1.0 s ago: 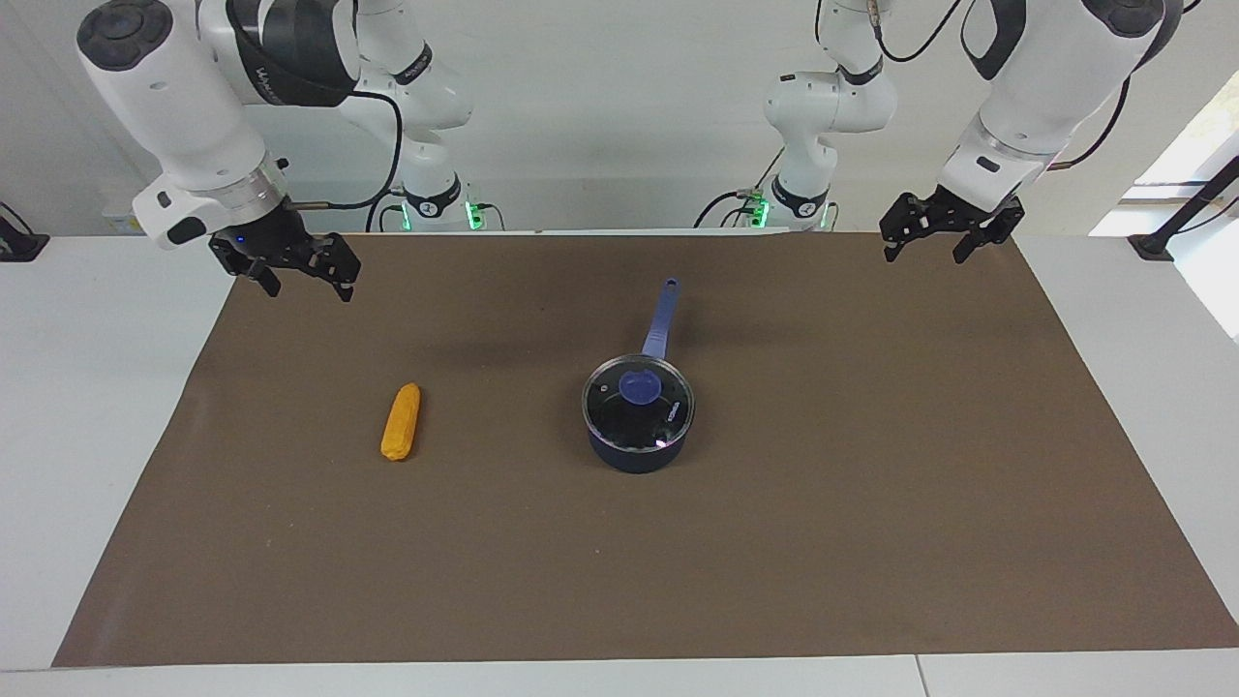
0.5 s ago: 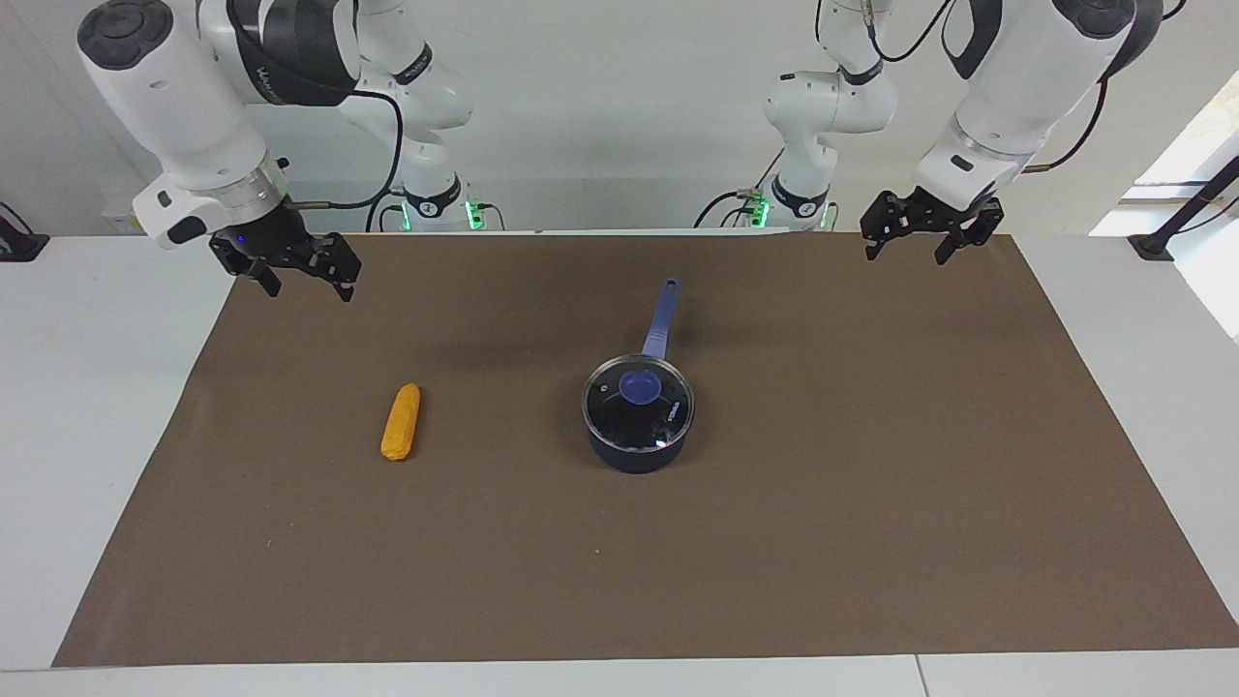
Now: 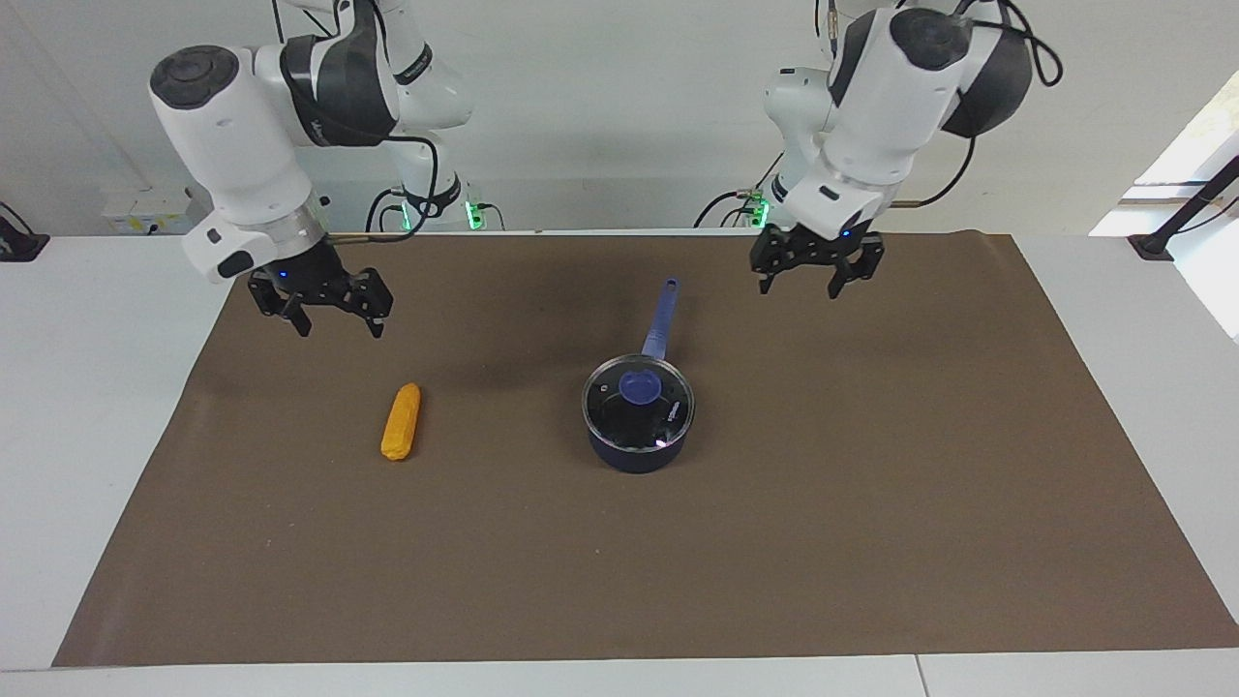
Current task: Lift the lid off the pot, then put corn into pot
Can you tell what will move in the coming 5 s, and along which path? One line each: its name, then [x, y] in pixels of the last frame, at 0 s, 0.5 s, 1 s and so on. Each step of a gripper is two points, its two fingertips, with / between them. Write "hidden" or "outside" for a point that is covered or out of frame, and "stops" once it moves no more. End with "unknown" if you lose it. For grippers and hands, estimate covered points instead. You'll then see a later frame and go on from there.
yellow corn cob: [401, 420] [401, 420] [401, 420] [407, 422] [413, 418] [420, 414] [430, 412] [439, 412] [465, 409] [567, 381] [643, 405]
glass lid with blue knob: [637, 401] [637, 401] [637, 401] [637, 401] [637, 401] [637, 401] [638, 400] [641, 399] [726, 376] [863, 385] [931, 389]
robot's left gripper: [768, 291]/[832, 295] [632, 388]/[692, 388] [614, 389]/[673, 390] [613, 395]/[671, 394] [613, 399]/[671, 398] [615, 400]/[670, 399] [621, 401]/[662, 400] [623, 396]/[664, 395] [709, 367]/[753, 361] [854, 380]/[897, 376] [926, 384]/[966, 383]
robot's right gripper: [308, 332]/[375, 334] [374, 414]/[431, 413] [377, 428]/[428, 428] [397, 432]/[419, 432] [405, 426]/[427, 425] [409, 423]/[432, 422] [427, 418]/[451, 416] [430, 420]/[454, 418] [455, 412]/[480, 411] [554, 384]/[579, 384] [631, 409]/[655, 410]

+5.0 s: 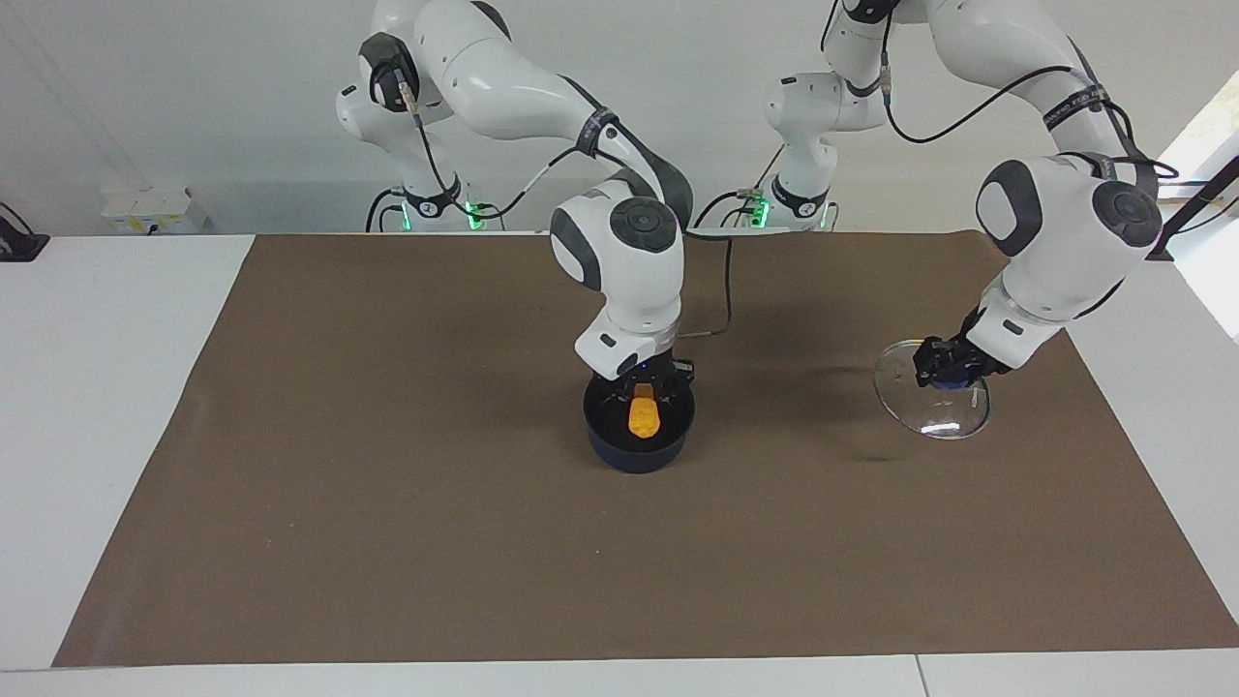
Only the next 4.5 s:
glass lid with blue knob: [931, 389] [920, 399] [907, 401] stops
robot's left gripper: [926, 384]/[966, 383] [913, 395]/[950, 395] [903, 396]/[939, 396] [905, 394]/[958, 394] [922, 372]/[981, 374] [910, 326]/[972, 328] [884, 278]/[946, 280] [894, 260]/[958, 263] stops
robot's right gripper: [631, 409]/[655, 410] [628, 426]/[651, 427] [609, 412]/[661, 415] [533, 387]/[597, 395] [359, 312]/[433, 321] [314, 292]/[383, 297] [284, 278]/[353, 280] [286, 273]/[354, 275] [273, 279]/[341, 282] [276, 279]/[345, 282]

